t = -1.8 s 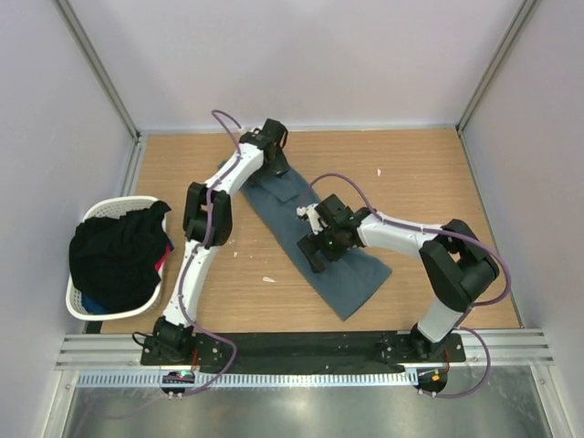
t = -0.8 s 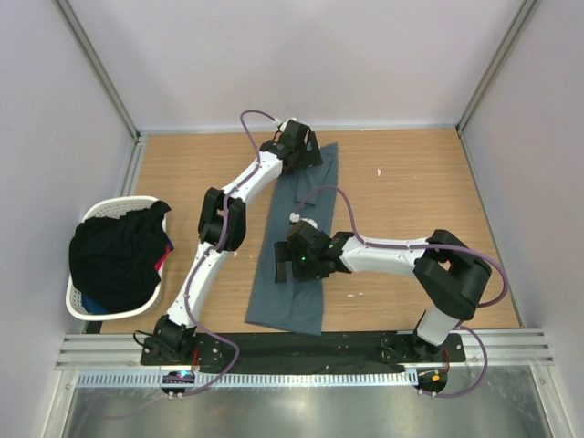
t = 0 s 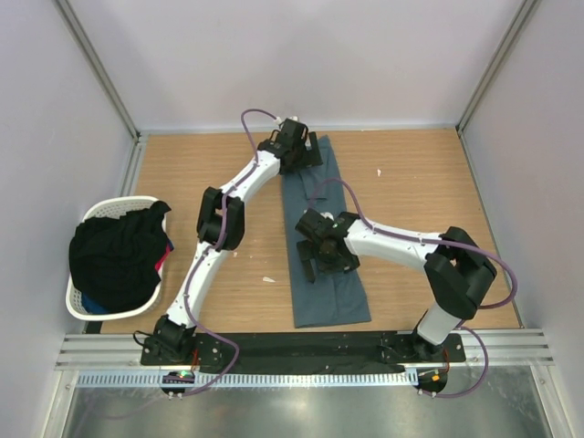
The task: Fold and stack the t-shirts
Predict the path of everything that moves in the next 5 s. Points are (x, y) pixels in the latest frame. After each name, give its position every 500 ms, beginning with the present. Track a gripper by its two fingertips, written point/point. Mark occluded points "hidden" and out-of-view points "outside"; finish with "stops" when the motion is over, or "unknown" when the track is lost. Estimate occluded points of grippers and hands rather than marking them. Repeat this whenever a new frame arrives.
blue-grey t-shirt: (321, 235) (321, 235) (321, 235) (321, 235) (321, 235) (321, 235) (320, 233) (317, 222) (313, 204) (312, 200) (314, 194)
robot's left gripper: (295, 170)/(320, 163) (290, 125)/(318, 115) (276, 276)/(305, 268) (279, 315)/(302, 304) (292, 321)/(307, 312) (294, 322)/(303, 316) (296, 319)/(296, 319) (290, 278)/(290, 278) (287, 227)/(287, 227) (283, 214)/(283, 214) (287, 206)/(287, 206)
robot's right gripper: (314, 281)/(344, 272) (336, 213)/(371, 214) (361, 270)/(386, 278) (358, 295)/(378, 303) (364, 308)/(378, 314) (364, 312)/(370, 316) (364, 318)/(364, 318) (352, 280)/(352, 280) (343, 228)/(343, 228) (340, 205)/(340, 205) (342, 192)/(342, 192)

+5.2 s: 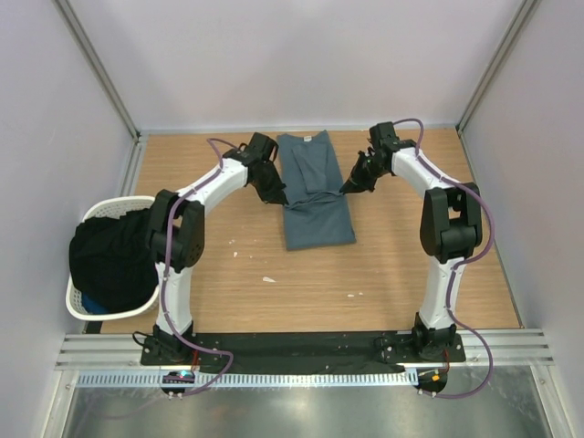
robot's left gripper: (286, 202)/(287, 202) (288, 192)/(288, 192) (274, 196)/(296, 183) (288, 185)/(299, 179) (294, 190)/(294, 190) (292, 192)/(292, 192) (290, 172)/(293, 171) (302, 214)/(302, 214) (293, 233)/(293, 233) (281, 230)/(299, 227) (279, 255)/(296, 248)
robot's right gripper: (342, 192)/(342, 192) (341, 180)/(341, 180) (336, 173)/(347, 181) (336, 173)/(339, 175) (333, 180)/(334, 181) (336, 187)/(338, 187) (339, 143)/(349, 145) (334, 189)/(337, 189) (336, 183)/(338, 184) (337, 171)/(358, 175) (340, 231)/(360, 236)

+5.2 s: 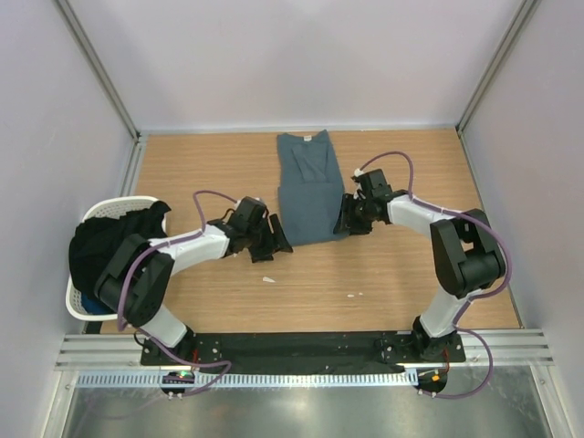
blue-grey t-shirt: (310, 190) (312, 199) (314, 204) (315, 205) (314, 210) (308, 231) (302, 236) (299, 230) (300, 221) (302, 209) (304, 207)
robot's left gripper: (274, 257)/(291, 249) (256, 249)/(272, 240) (265, 256)/(278, 250) (276, 253)/(283, 249) (282, 255)/(282, 255) (273, 286)/(273, 286) (261, 260)/(261, 260) (261, 223)/(261, 223) (267, 202)/(267, 202) (267, 189)/(274, 185) (255, 169)/(268, 161)
robot's right gripper: (334, 231)/(345, 233) (331, 249)/(332, 249) (332, 257)/(340, 259) (338, 255)/(346, 257) (344, 260)/(344, 260) (347, 284)/(347, 284) (342, 256)/(342, 256) (337, 222)/(337, 222) (337, 205)/(337, 205) (335, 192)/(336, 192) (339, 160)/(348, 165)

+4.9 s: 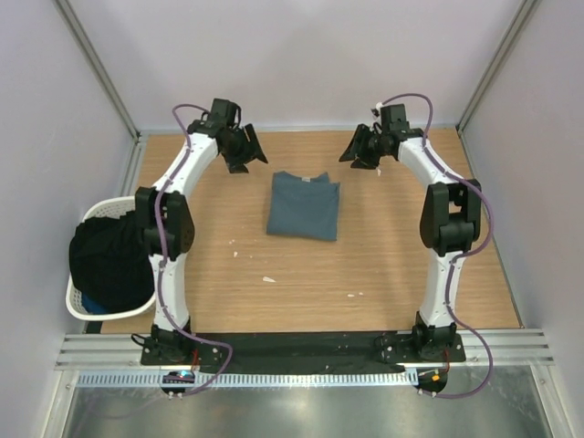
robot's left gripper: (251, 171)/(268, 161) (295, 171)/(296, 170) (283, 183)/(284, 182) (271, 178)/(287, 170) (267, 175)/(289, 167) (269, 221)/(287, 215) (265, 221)/(286, 214) (252, 184)/(281, 176) (222, 225)/(250, 213) (246, 215)/(268, 204) (273, 177)/(300, 173)
robot's right gripper: (339, 161)/(350, 166) (330, 179)/(332, 180) (327, 180)/(330, 181) (323, 157)/(337, 162) (325, 180)/(338, 183) (325, 200)/(337, 203) (323, 195)/(338, 199) (334, 144)/(361, 152) (371, 180)/(401, 191) (368, 192)/(397, 204) (367, 199)/(395, 212)

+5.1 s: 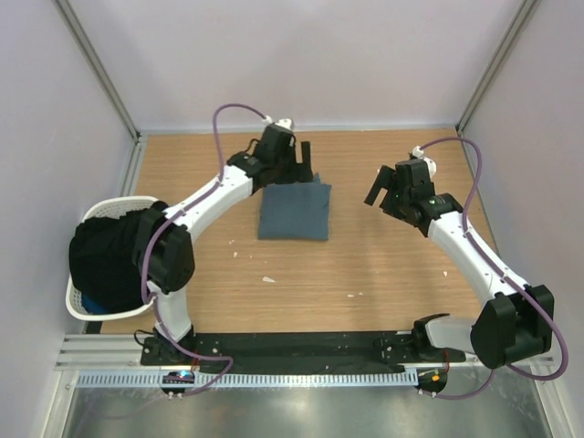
blue-grey t-shirt: (295, 208) (270, 196) (246, 183) (199, 166) (173, 156) (163, 156) (159, 158) stops
robot's left gripper: (282, 178)/(310, 176) (282, 211)/(309, 214) (243, 190)/(269, 191) (192, 169)/(218, 172) (164, 157)/(190, 161) (155, 155)/(180, 161) (152, 158)/(176, 163) (150, 136)/(176, 128) (170, 121)/(174, 117) (182, 138)/(184, 134) (184, 138)/(185, 133)
robot's right gripper: (369, 199)/(397, 212) (387, 188)/(417, 203) (385, 192)/(416, 205) (379, 186)/(409, 197) (373, 181)/(402, 194) (372, 180)/(399, 195) (368, 179)/(396, 193) (372, 178)/(401, 191) (374, 185)/(403, 198) (370, 192)/(398, 205) (374, 189)/(401, 204)

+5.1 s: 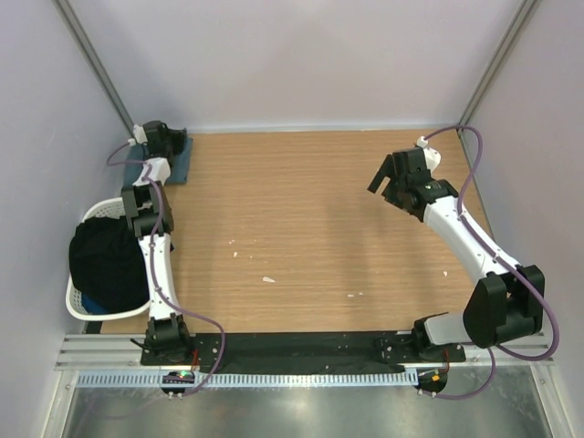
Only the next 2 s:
robot's left gripper: (185, 136)/(185, 131) (180, 119)/(180, 111) (188, 106)/(202, 87) (203, 195)/(232, 186) (181, 223)/(212, 213)
robot's right gripper: (375, 188)/(402, 203) (375, 178)/(404, 193) (387, 166)/(418, 180) (403, 182)/(436, 194) (404, 198)/(436, 210)

